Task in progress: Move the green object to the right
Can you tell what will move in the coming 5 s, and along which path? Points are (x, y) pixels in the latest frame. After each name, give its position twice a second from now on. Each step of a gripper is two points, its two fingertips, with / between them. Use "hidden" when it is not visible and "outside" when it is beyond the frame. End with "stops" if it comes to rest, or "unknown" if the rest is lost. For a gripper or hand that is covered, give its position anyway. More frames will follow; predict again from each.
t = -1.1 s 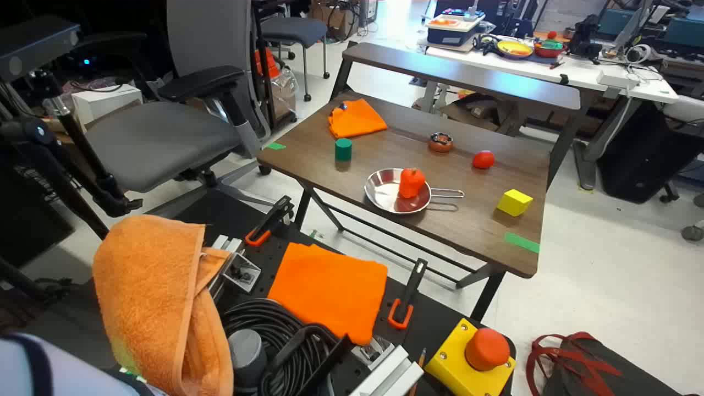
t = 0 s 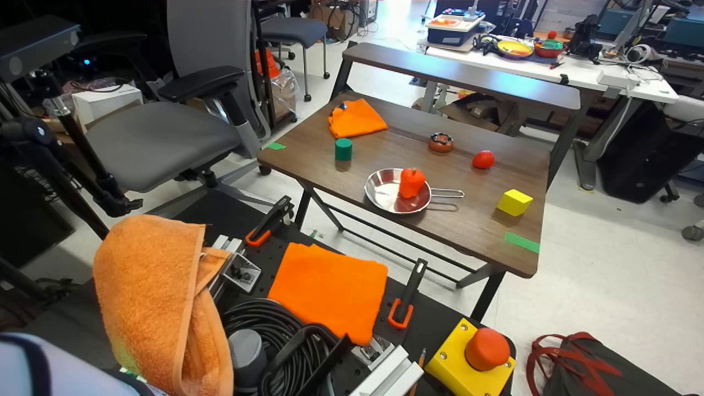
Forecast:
green cylinder: (343, 150) (343, 150) (343, 150) (343, 150) (343, 150) (343, 150) (343, 150) (348, 140) (360, 136) (378, 140) (396, 145)
gripper: outside (375, 15)/(326, 8) (375, 73)/(334, 68) (355, 105)/(321, 99) (365, 126)/(332, 122) (361, 140)/(328, 136) (358, 147)/(328, 145) (351, 146)/(336, 145) (382, 118)/(367, 114) (407, 130)/(394, 125) (402, 147)/(391, 141)

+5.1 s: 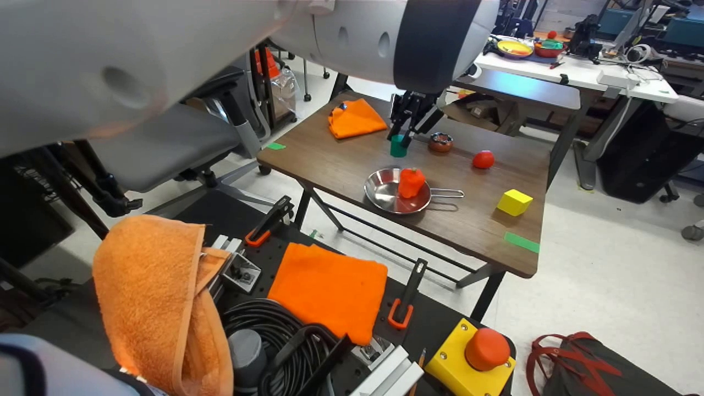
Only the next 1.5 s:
green cylinder: (398, 145) (399, 154) (396, 162) (396, 162)
gripper: (403, 147)/(391, 142) (402, 154)/(392, 149) (410, 154)/(389, 144) (409, 131)/(386, 121)

